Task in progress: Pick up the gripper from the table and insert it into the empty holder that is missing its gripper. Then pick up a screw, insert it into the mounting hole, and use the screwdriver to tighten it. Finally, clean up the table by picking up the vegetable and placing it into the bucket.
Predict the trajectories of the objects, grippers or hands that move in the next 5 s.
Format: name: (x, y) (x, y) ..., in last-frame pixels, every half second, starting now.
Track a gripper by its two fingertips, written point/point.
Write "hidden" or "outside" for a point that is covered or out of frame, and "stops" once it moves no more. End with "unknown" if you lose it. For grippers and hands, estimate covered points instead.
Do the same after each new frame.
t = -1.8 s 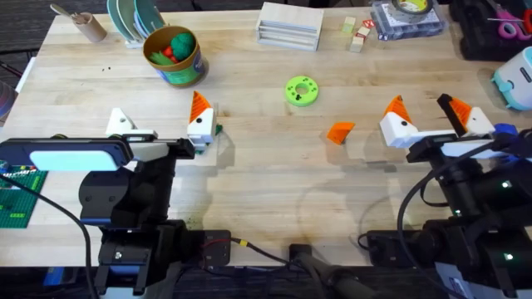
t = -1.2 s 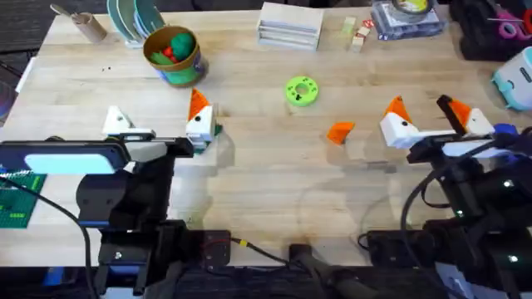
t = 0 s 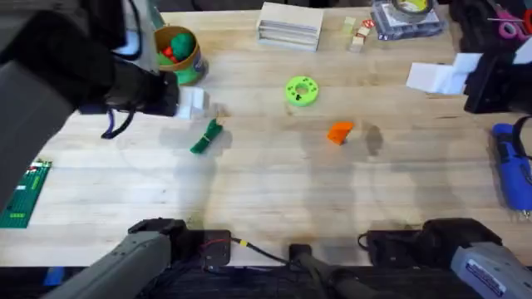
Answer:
left gripper: (199, 63)/(205, 108) (201, 73)/(205, 123) (180, 63)/(209, 120) (147, 50)/(214, 108) (99, 39)/(216, 77) (78, 9)/(213, 50) (84, 16)/(215, 53) (111, 59)/(224, 77) (135, 79)/(230, 86) (152, 93)/(235, 97) (164, 103)/(239, 108)

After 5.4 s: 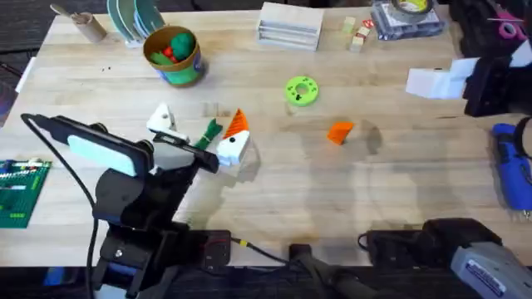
orange gripper finger: (340, 132) (340, 132) (340, 132) (340, 132) (340, 132) hidden hidden (340, 132) (352, 109) (394, 63) (328, 94)
left gripper: (164, 103)/(239, 108) (185, 107)/(255, 128) (206, 111)/(271, 149) (228, 115)/(287, 169) stops
right gripper: (412, 91)/(432, 75) (412, 91)/(432, 75) (411, 91)/(431, 75) (411, 91)/(431, 75) (364, 122)/(387, 102) (337, 138)/(363, 117) (333, 138)/(355, 121) (339, 134)/(346, 128) (352, 110)/(358, 104) (395, 62)/(399, 57) (334, 94)/(335, 96)

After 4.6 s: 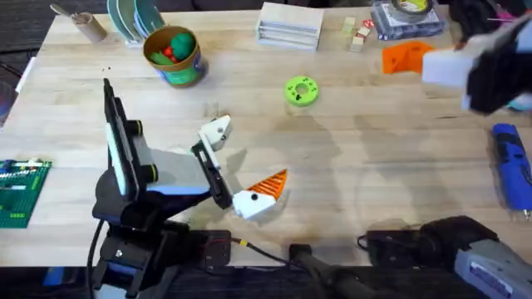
orange gripper finger: (402, 59) (310, 102) (286, 113) (263, 124) (253, 125) (260, 118) (245, 134) (236, 129) (223, 123) (215, 121) (221, 123)
left gripper: (228, 115)/(287, 169) (228, 115)/(287, 169) (227, 115)/(287, 169) (227, 114)/(287, 168) (227, 115)/(287, 169) (229, 116)/(287, 170) (227, 116)/(287, 168) (219, 112)/(281, 158) (211, 108)/(276, 148) (205, 105)/(272, 142) (214, 109)/(278, 152)
right gripper: (403, 57)/(407, 52) (317, 103)/(318, 107) (293, 111)/(295, 118) (269, 120)/(272, 128) (260, 119)/(263, 129) (268, 111)/(270, 122) (252, 126)/(255, 136) (244, 122)/(247, 132) (229, 115)/(232, 126) (220, 112)/(224, 123) (225, 114)/(229, 124)

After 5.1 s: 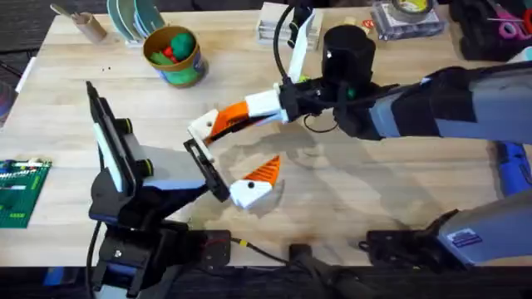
orange gripper finger: (223, 124) (224, 124) (226, 125) (235, 131) (239, 136) (244, 140) stops
left gripper: (216, 110)/(279, 154) (219, 111)/(281, 158) (221, 112)/(281, 161) (233, 118)/(286, 173) (250, 128)/(289, 181) (268, 138)/(291, 188) (271, 140)/(292, 189) stops
right gripper: (227, 115)/(231, 125) (226, 115)/(230, 125) (224, 117)/(228, 127) (232, 115)/(236, 124) (259, 65)/(266, 75) (287, 14)/(295, 26) (290, 51)/(308, 47) (287, 100)/(314, 80) (285, 107)/(313, 86) (287, 109)/(312, 88) (292, 107)/(308, 91)

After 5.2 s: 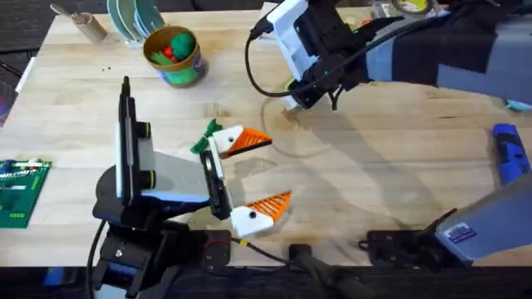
right gripper: (293, 106)/(307, 91) (297, 100)/(302, 96) (298, 100)/(302, 97) (302, 102)/(305, 99) (303, 78)/(306, 76) (278, 62)/(282, 60) (247, 100)/(251, 97) (228, 133)/(232, 130) (228, 136)/(231, 133) (228, 140)/(231, 137) (229, 140)/(232, 137)

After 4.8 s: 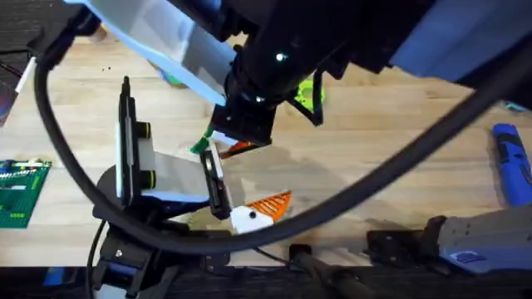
orange gripper finger: (245, 141) (245, 141) (247, 144) (248, 145) (248, 145) (249, 150) (253, 158) (256, 165) stops
left gripper: (272, 140)/(292, 191) (273, 141)/(292, 192) (274, 144)/(292, 194) (274, 145)/(292, 195) (274, 144)/(292, 194) (275, 149)/(289, 187) (278, 157)/(285, 175) (280, 164)/(282, 166) stops
right gripper: (229, 140)/(232, 137) (229, 140)/(232, 138) (230, 142)/(233, 140) (229, 147)/(237, 138) (228, 158)/(241, 132) outside outside outside outside (495, 136)/(517, 124) (485, 149)/(510, 135)

